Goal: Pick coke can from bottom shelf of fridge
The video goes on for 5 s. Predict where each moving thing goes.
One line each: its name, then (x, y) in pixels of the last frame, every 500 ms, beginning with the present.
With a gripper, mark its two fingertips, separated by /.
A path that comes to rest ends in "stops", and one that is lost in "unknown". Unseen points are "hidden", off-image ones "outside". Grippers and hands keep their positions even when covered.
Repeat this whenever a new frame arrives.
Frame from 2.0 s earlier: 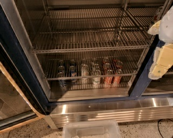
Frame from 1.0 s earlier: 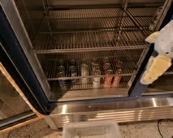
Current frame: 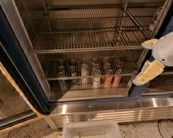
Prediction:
robot gripper with yellow fingers: (135, 83)/(142, 44) (128, 84)/(140, 47) (124, 83)/(140, 48) (121, 83)/(140, 48) (112, 86)/(135, 55) (103, 88)/(128, 61) (99, 88)/(125, 62) (96, 94)/(122, 69) (91, 103)/(116, 78) (89, 106)/(113, 82) (89, 110)/(114, 86)

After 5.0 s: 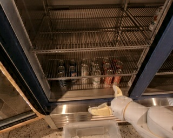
robot gripper with yellow fingers: (89, 110)/(114, 86) (90, 114)/(116, 92) (90, 112)/(117, 94) (89, 107)/(114, 91) (89, 106)/(113, 90) (90, 101)/(114, 88) (91, 96)/(114, 86) (90, 93)/(113, 85) (89, 92)/(114, 84) (89, 91)/(114, 85) (89, 91)/(115, 85)

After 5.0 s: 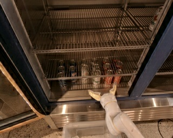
robot gripper with yellow fingers: (89, 91)/(115, 85) (90, 89)/(116, 84) (94, 86)/(114, 84) (98, 83)/(110, 83) (101, 82)/(106, 82) (97, 84)/(114, 83) (96, 82)/(117, 82) (96, 78)/(117, 76) (95, 77)/(119, 75) (95, 77)/(118, 75) (95, 77)/(116, 75)

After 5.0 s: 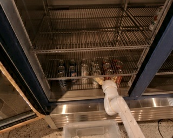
red coke can: (118, 77) (118, 77) (119, 77) (121, 78) (121, 79) stops
robot gripper with yellow fingers: (95, 77)/(116, 75) (96, 77)/(113, 74) (97, 76)/(115, 75) (98, 77)/(119, 76) (98, 77)/(121, 77) (98, 78)/(120, 77) (98, 78)/(118, 77) (98, 78)/(116, 77) (99, 78)/(116, 77) (100, 78)/(115, 77) (100, 77)/(115, 76)

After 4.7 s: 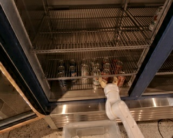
red coke can: (105, 76) (105, 76) (105, 76) (106, 76) (106, 76) (106, 76) (108, 77) (112, 78) (113, 82) (113, 86) (115, 90)
white and green soda can: (97, 77) (92, 79) (88, 82) (85, 83) (85, 84) (86, 85) (87, 87) (88, 89) (88, 91) stops
robot gripper with yellow fingers: (100, 78)/(115, 77) (100, 77)/(114, 76) (99, 76)/(114, 75) (99, 75)/(113, 74) (100, 74)/(112, 74) (101, 73)/(111, 74) (103, 75)/(115, 75) (106, 77)/(119, 76) (107, 81)/(119, 79) (108, 85)/(120, 83) (109, 89)/(122, 87)

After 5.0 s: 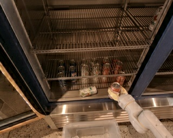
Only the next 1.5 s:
red coke can: (115, 90) (120, 93) (127, 94) (132, 94)
robot gripper with yellow fingers: (109, 89)/(122, 87) (114, 92)/(128, 89) (121, 93)/(135, 91) (125, 93)/(140, 91)

